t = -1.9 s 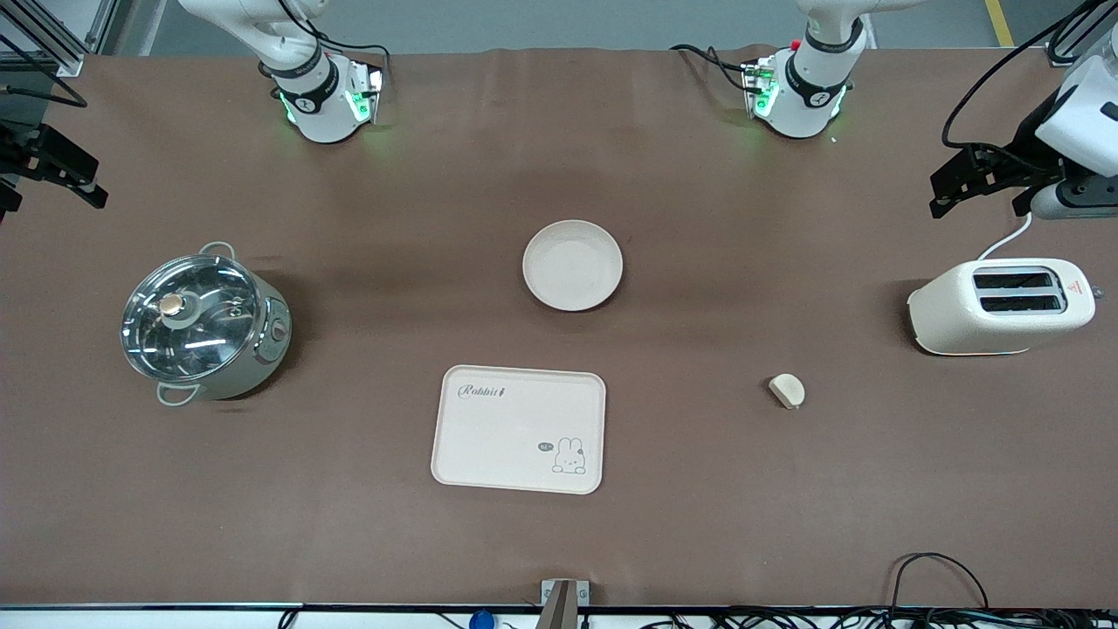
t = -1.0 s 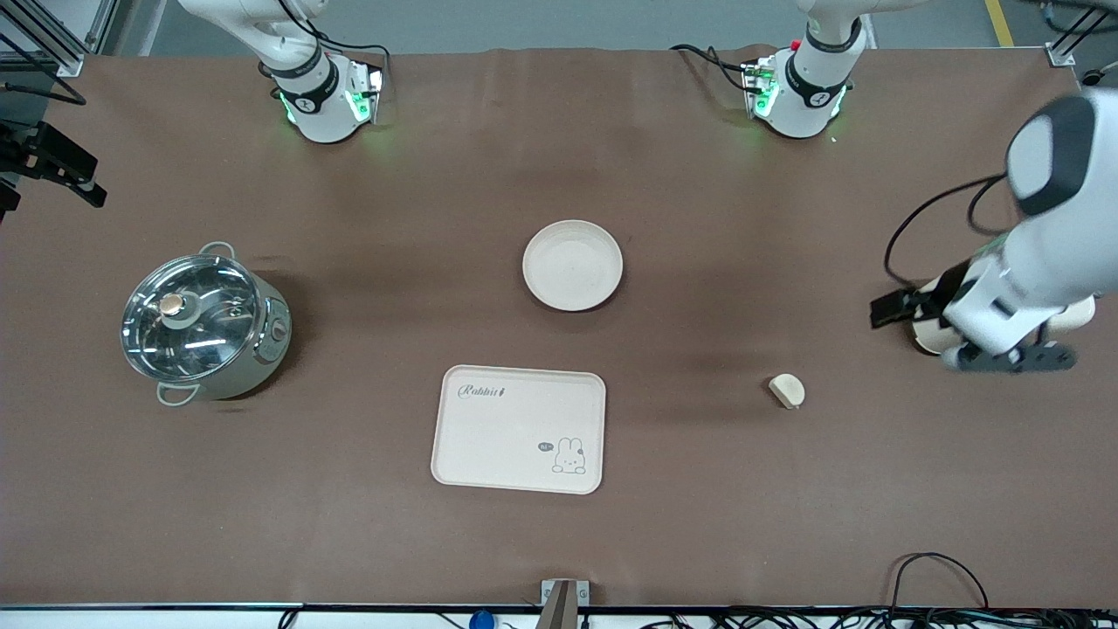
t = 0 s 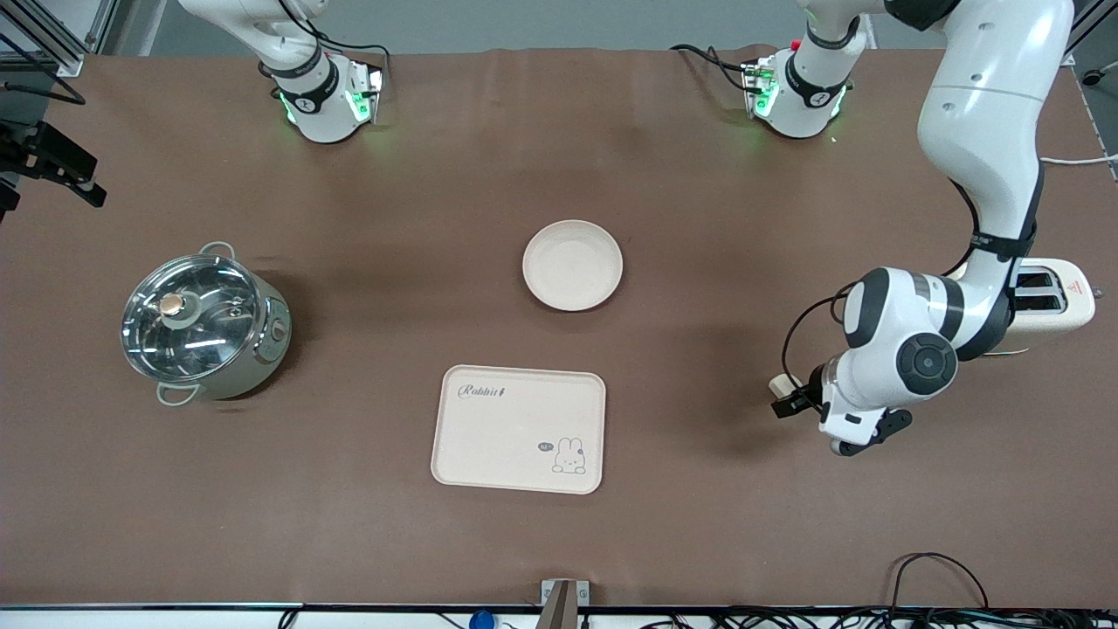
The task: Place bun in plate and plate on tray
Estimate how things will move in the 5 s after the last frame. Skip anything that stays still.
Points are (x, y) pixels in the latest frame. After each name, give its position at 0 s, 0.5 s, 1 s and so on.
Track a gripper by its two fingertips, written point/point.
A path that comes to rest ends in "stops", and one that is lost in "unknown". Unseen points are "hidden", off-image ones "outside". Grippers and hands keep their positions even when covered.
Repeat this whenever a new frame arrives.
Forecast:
small cream bun: (786, 390) (786, 390) (777, 389) (727, 380) hidden hidden hidden hidden hidden (566, 255) (566, 255)
robot's left gripper: (780, 406)/(821, 384) (772, 409)/(804, 389) (776, 400)/(790, 391) (737, 397)/(750, 388) (656, 366)/(669, 357) (577, 309)/(588, 299) (560, 265)/(574, 252) (547, 277)/(581, 247) (657, 320)/(706, 292) (827, 328)/(891, 310) (937, 305)/(1014, 299)
robot's right gripper: (19, 204)/(100, 201) (19, 203)/(100, 200) (19, 203)/(100, 200) (19, 203)/(100, 200) (19, 203)/(100, 200) (19, 203)/(100, 200) (19, 203)/(100, 200) (25, 205)/(104, 201) (131, 246)/(201, 234) (342, 328)/(393, 320) (459, 341)/(502, 336)

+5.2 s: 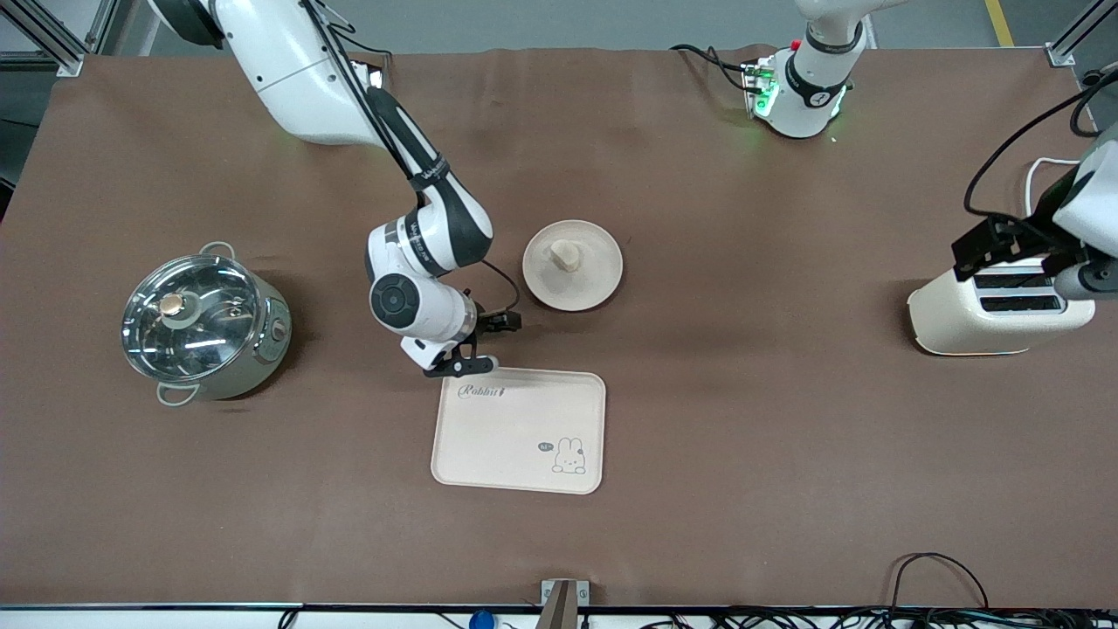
small cream bun: (566, 255) (566, 255) (566, 255) (566, 256) (562, 273) (551, 309) (499, 369) (523, 405) (526, 418) stops
round cream plate: (573, 266) (573, 266) (573, 266) (573, 266) (566, 283) (549, 323) (495, 385) (516, 421) (519, 437) stops
robot's left gripper: (960, 276)/(1040, 272) (957, 239)/(1037, 234) (944, 214)/(1019, 209) (937, 221)/(1011, 216) (932, 229)/(1005, 225) (920, 231)/(993, 228) (919, 230)/(992, 228) (917, 237)/(989, 234) stops
robot's right gripper: (469, 331)/(512, 326) (483, 312)/(523, 306) (494, 304)/(534, 295) (511, 294)/(544, 285) (526, 289)/(535, 287) (516, 312)/(519, 311) (438, 380)/(441, 380) (467, 414)/(469, 414) (453, 434)/(476, 436) (328, 446)/(378, 447) (191, 354)/(248, 358)

